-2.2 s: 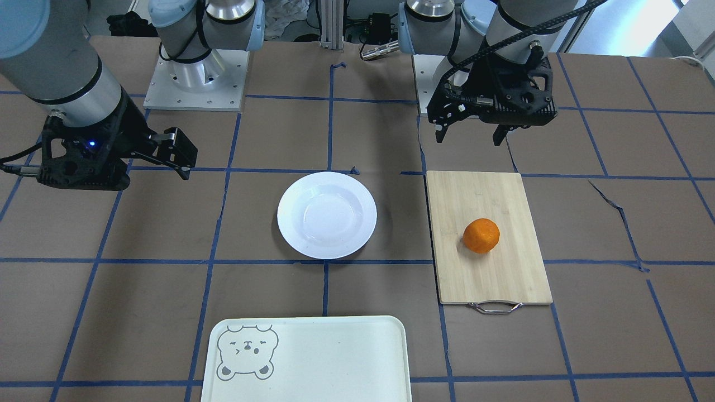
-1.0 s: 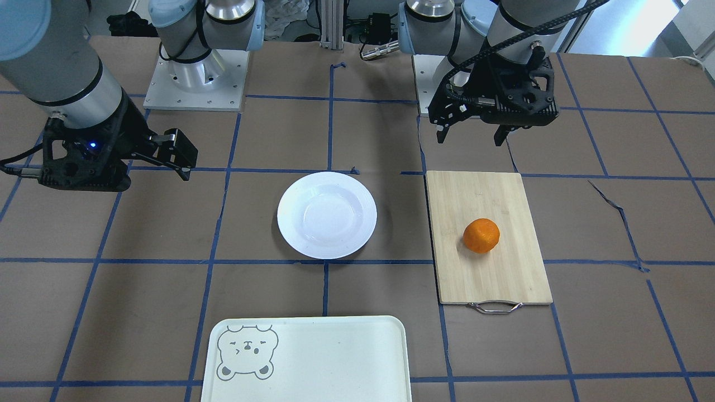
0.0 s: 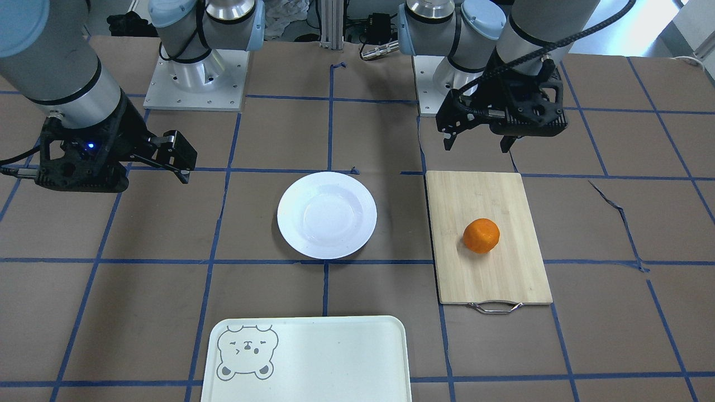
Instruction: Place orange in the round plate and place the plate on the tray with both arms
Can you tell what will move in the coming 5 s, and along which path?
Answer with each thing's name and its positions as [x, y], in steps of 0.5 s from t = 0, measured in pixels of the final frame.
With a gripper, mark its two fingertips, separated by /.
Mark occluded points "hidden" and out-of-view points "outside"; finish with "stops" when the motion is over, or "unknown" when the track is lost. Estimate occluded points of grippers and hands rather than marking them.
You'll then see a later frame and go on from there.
orange: [481, 236] [481, 236] [481, 236] [481, 236] [462, 230] [436, 223] [403, 218] [364, 213] [328, 209] stops
robot's left gripper: [502, 146]/[450, 145] [496, 183]/[450, 185] [506, 211]/[464, 213] [501, 233]/[460, 234] [495, 236]/[464, 235] [472, 224]/[440, 222] [398, 205]/[367, 207] [349, 201]/[320, 206] [352, 203]/[314, 208] [388, 195]/[346, 198] [450, 172]/[404, 178]
robot's right gripper: [186, 180]/[127, 178] [186, 181]/[127, 179] [186, 181]/[127, 179] [186, 181]/[127, 179] [186, 181]/[128, 179] [186, 181]/[128, 180] [186, 181]/[127, 180] [185, 182]/[127, 180] [185, 183]/[127, 181] [185, 190]/[129, 188] [181, 218]/[129, 215]

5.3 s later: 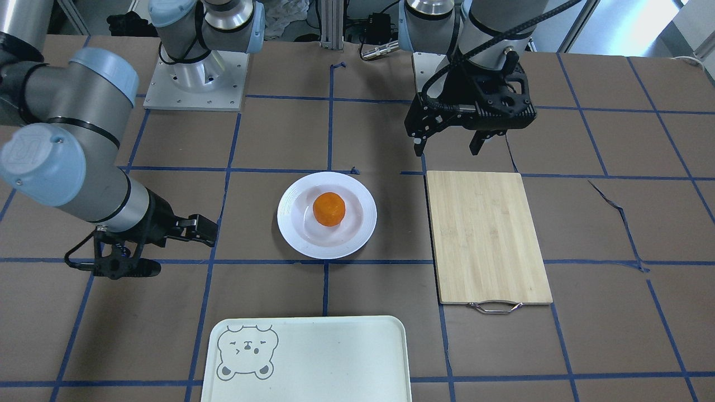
orange: [328, 209] [328, 209] [328, 209] [328, 209] [328, 209] [329, 209] [333, 214] [338, 219] [335, 239] [330, 268] [325, 317]
white round plate: [327, 214] [327, 214] [327, 214] [327, 214] [327, 214] [327, 215] [330, 219] [332, 223] [329, 245] [326, 274] [319, 317]
robot's left gripper: [470, 151]/[420, 154] [487, 133]/[434, 137] [489, 124]/[436, 128] stops
robot's right gripper: [206, 240]/[159, 239] [244, 249]/[205, 253] [275, 239]/[241, 248] [289, 230]/[264, 239] [308, 225]/[284, 236] [313, 224]/[290, 235] [311, 227]/[297, 233] [305, 232]/[302, 233] [300, 253]/[298, 254] [290, 281]/[288, 282] [280, 348]/[278, 349]

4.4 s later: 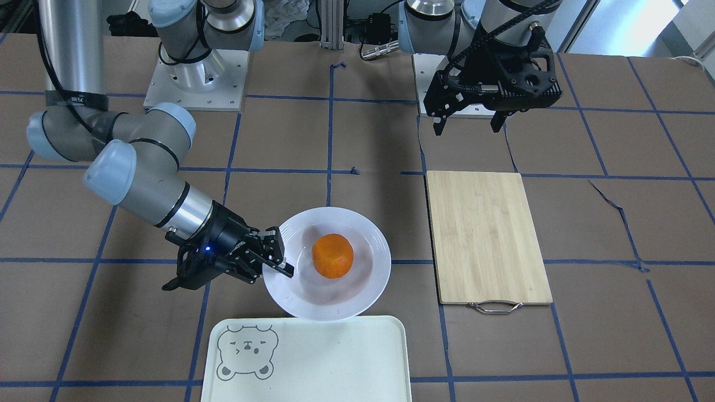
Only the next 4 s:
orange: [332, 256] [326, 305] [321, 350] [329, 360] [337, 369] [339, 370] [337, 366] stops
white round plate: [327, 264] [321, 307] [315, 347] [317, 358] [320, 370] stops
robot's right gripper: [294, 270]/[292, 271] [281, 333]/[279, 334] [274, 371]/[272, 371] [272, 385]/[270, 385] [274, 390]/[271, 390] [276, 391]/[253, 392] [245, 382]/[203, 382] [204, 284]/[153, 280] [176, 198]/[119, 191]

